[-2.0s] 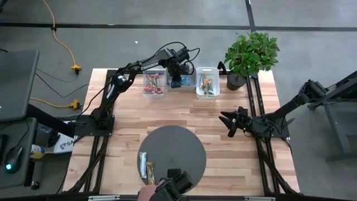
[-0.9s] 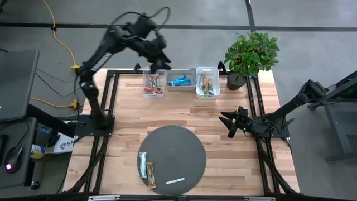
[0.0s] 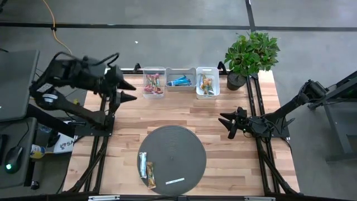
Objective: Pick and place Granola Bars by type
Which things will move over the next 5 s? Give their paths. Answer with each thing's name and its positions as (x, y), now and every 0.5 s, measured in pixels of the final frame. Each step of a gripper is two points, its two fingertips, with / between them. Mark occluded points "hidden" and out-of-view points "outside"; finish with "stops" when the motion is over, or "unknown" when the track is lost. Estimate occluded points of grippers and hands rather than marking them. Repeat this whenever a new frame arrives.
robot's left gripper: (136, 89)/(137, 98) (138, 118)/(140, 122) (135, 135)/(141, 136) (138, 151)/(145, 151) (140, 159)/(148, 159) (140, 160)/(147, 160) (140, 158)/(148, 158) (140, 159)/(147, 160) (142, 160)/(147, 161) (142, 160)/(146, 160) (143, 154)/(147, 154)

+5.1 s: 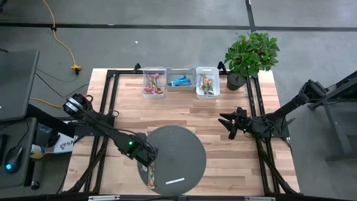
light blue granola bar: (145, 159) (146, 156) (146, 155) (145, 154) (147, 155) (145, 156) (142, 155) (143, 154) (143, 153) (158, 142) (177, 122)
robot's left gripper: (143, 152)/(147, 153) (146, 150)/(149, 151) (146, 152)/(148, 153) (144, 147)/(152, 150) (145, 150)/(152, 154) (145, 152)/(149, 154) (142, 151)/(146, 154) (142, 150)/(144, 152) (144, 150)/(145, 151) (159, 138)/(160, 138) (184, 119)/(185, 120)

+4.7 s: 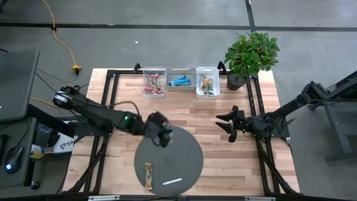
light blue granola bar: (166, 136) (185, 113) stops
robot's left gripper: (171, 129)/(172, 130) (188, 112)/(188, 113) (190, 109)/(190, 110) stops
robot's right gripper: (215, 123)/(216, 117) (213, 121)/(212, 116) (202, 120)/(200, 115) (191, 124)/(188, 119) (189, 120)/(186, 115) (191, 123)/(186, 115) (184, 124)/(179, 116) (179, 125)/(175, 117) (178, 122)/(176, 118) stops

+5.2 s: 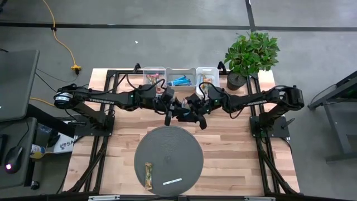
light blue granola bar: (186, 110) (186, 109) (185, 108) (194, 83) (205, 78) (206, 80) (205, 82) (206, 83) (208, 85) stops
robot's left gripper: (190, 109)/(190, 111) (191, 99)/(191, 107) (163, 62)/(170, 68) (161, 66)/(168, 71) (161, 67)/(168, 72) (161, 68)/(168, 72) (162, 68)/(168, 73) (162, 68)/(168, 73) (162, 69)/(169, 74) (160, 71)/(167, 76) (156, 73)/(162, 78)
robot's right gripper: (178, 120)/(177, 118) (178, 120)/(177, 118) (177, 117)/(177, 116) (187, 91)/(188, 90) (201, 80)/(202, 80) (204, 86)/(206, 85) (203, 88)/(206, 88) (201, 89)/(205, 88) (200, 84)/(204, 82) (193, 92)/(194, 88) (201, 105)/(201, 98)

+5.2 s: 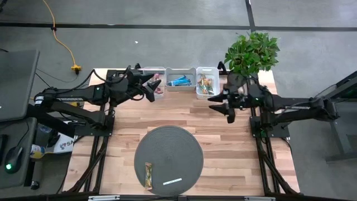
robot's left gripper: (154, 73)/(160, 79) (145, 78)/(151, 84) (140, 104)/(145, 109) (136, 138)/(143, 141) (141, 167)/(150, 168) (141, 171)/(150, 171) (142, 171)/(151, 172) (143, 171)/(152, 171) (144, 170)/(152, 171) (145, 168)/(154, 169) (148, 172)/(153, 172)
robot's right gripper: (207, 106)/(206, 100) (220, 107)/(219, 101) stops

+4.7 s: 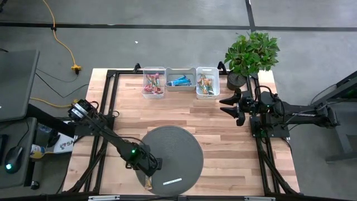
gold granola bar: (148, 176) (151, 179) (150, 179) (148, 175) (157, 162) (178, 136) (191, 109) (199, 85) (204, 73) (205, 77) (205, 82)
robot's left gripper: (146, 168)/(154, 168) (148, 172)/(153, 172) (147, 172)/(152, 172) (148, 169)/(150, 170) (158, 155)/(160, 156) (183, 131)/(184, 133) (189, 95)/(189, 96) (197, 73)/(197, 74) (210, 63)/(211, 63) (207, 66)/(208, 66) (206, 70)/(208, 71)

